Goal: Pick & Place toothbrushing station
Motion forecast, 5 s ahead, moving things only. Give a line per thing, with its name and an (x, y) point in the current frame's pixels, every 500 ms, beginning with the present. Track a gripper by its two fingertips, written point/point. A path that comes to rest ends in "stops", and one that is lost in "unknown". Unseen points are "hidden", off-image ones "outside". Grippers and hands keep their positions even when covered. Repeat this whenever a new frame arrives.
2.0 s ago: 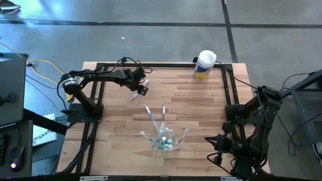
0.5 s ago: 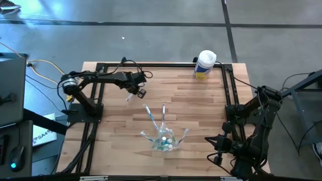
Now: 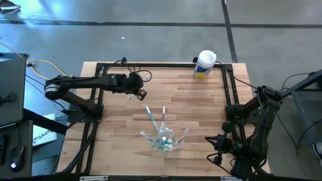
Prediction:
wrapped purple toothbrush: (138, 87) (139, 94) (147, 115) (155, 132) (164, 138) (174, 143) (179, 141) (180, 141) (181, 141) (189, 140) (194, 143)
robot's left gripper: (139, 87)/(139, 88) (141, 92)/(142, 93) (155, 121)/(155, 122) (168, 137)/(168, 138) (176, 141)/(176, 141) (184, 148)/(184, 148) (186, 142)/(186, 142) (186, 142)/(186, 143) (187, 139)/(185, 146) (187, 135)/(185, 147) (182, 124)/(183, 136)
robot's right gripper: (205, 137)/(205, 137) (203, 134)/(203, 134) (199, 135)/(202, 128) (190, 151)/(190, 139) (185, 145)/(184, 134) (185, 149)/(183, 138) (181, 146)/(178, 135) (179, 142)/(179, 141) (179, 141)/(179, 141) (184, 141)/(184, 141) (202, 153)/(202, 153)

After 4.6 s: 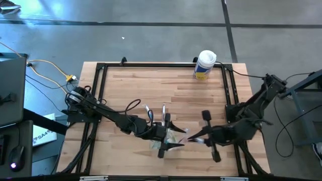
wrapped purple toothbrush: (191, 140) (195, 144) (199, 148) (192, 144) (184, 139) (180, 137) stops
robot's left gripper: (187, 134)/(185, 146) (178, 124)/(180, 136) (151, 133)/(154, 144) (146, 129)/(149, 139) (147, 123)/(151, 132) stops
robot's right gripper: (188, 140)/(188, 140) (200, 153)/(200, 152) (195, 148)/(195, 148) (185, 142)/(185, 142) (179, 141)/(179, 141) (175, 140)/(175, 140) (174, 142)/(174, 139) (175, 144)/(174, 139) (176, 144)/(175, 137) (177, 145)/(175, 134) (182, 143)/(179, 131)

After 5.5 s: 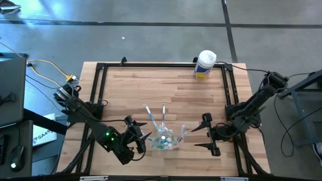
robot's left gripper: (148, 123)/(152, 132) (137, 111)/(142, 119) (128, 102)/(132, 110) (126, 98)/(127, 107) (126, 98)/(126, 107) (131, 99)/(129, 108) (139, 98)/(136, 105) (142, 101)/(140, 108) (145, 103)/(143, 111) (149, 104)/(147, 111) (149, 106)/(147, 113)
robot's right gripper: (194, 145)/(191, 132) (201, 146)/(198, 133) (200, 147)/(198, 134) (200, 148)/(197, 135) (201, 148)/(197, 135) (201, 147)/(197, 135) (200, 148)/(197, 136) (199, 146)/(196, 134) stops

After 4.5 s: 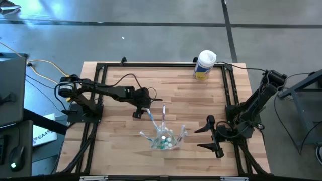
wrapped blue toothbrush: (152, 118) (154, 115) (156, 113) (157, 111) (155, 105) (155, 98) (156, 108) (169, 138) (185, 142) (192, 138) (193, 138)
wrapped white and lilac toothbrush: (164, 116) (165, 115) (167, 113) (170, 108) stops
robot's left gripper: (149, 104)/(147, 111) (149, 106)/(147, 113) (144, 112)/(144, 113) (143, 112)/(143, 113) (142, 105)/(142, 106) (140, 95)/(140, 95) (148, 106)/(148, 107) (168, 140)/(168, 141) (185, 143)/(185, 144) (190, 139)/(190, 140) (190, 139)/(190, 140)
robot's right gripper: (197, 145)/(195, 133) (197, 145)/(194, 133) (197, 145)/(194, 133) (197, 145)/(194, 133) (197, 147)/(194, 136) (199, 150)/(195, 139) (199, 150)/(195, 138) (201, 151)/(197, 138) (200, 151)/(196, 137) (194, 143)/(190, 128) (193, 140)/(191, 133)

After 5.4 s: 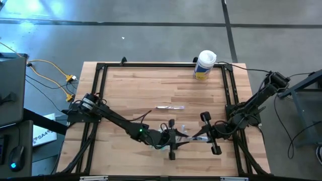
wrapped blue toothbrush: (194, 139) (195, 142) (196, 145) (193, 145) (187, 141) (181, 136) (180, 135) (180, 135) (178, 134) stops
robot's left gripper: (190, 138)/(190, 143) (189, 134)/(190, 144) (180, 141)/(181, 152) (161, 144)/(164, 154) (158, 143)/(160, 153) stops
robot's right gripper: (193, 138)/(192, 137) (199, 144)/(198, 143) (197, 150)/(197, 150) (183, 145)/(183, 144) (177, 142)/(176, 142) (176, 140)/(176, 140) (176, 140)/(176, 139) (176, 140)/(176, 140) (173, 142)/(173, 141) (174, 144)/(173, 141) (176, 144)/(174, 137)

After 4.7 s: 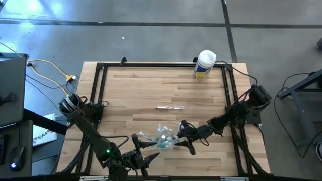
wrapped white and lilac toothbrush: (171, 107) (171, 107) (171, 107) (171, 107) (171, 107) (171, 107) (171, 107) (171, 106) (176, 104) (183, 100) (190, 96)
robot's right gripper: (174, 145)/(173, 140) (177, 146)/(175, 139) (188, 153)/(185, 146) (194, 131)/(194, 125) (186, 110)/(187, 104) (180, 108)/(180, 103) (179, 112)/(179, 106) (181, 109)/(181, 108) (183, 106)/(183, 106) (190, 97)/(190, 97) (197, 97)/(197, 97)

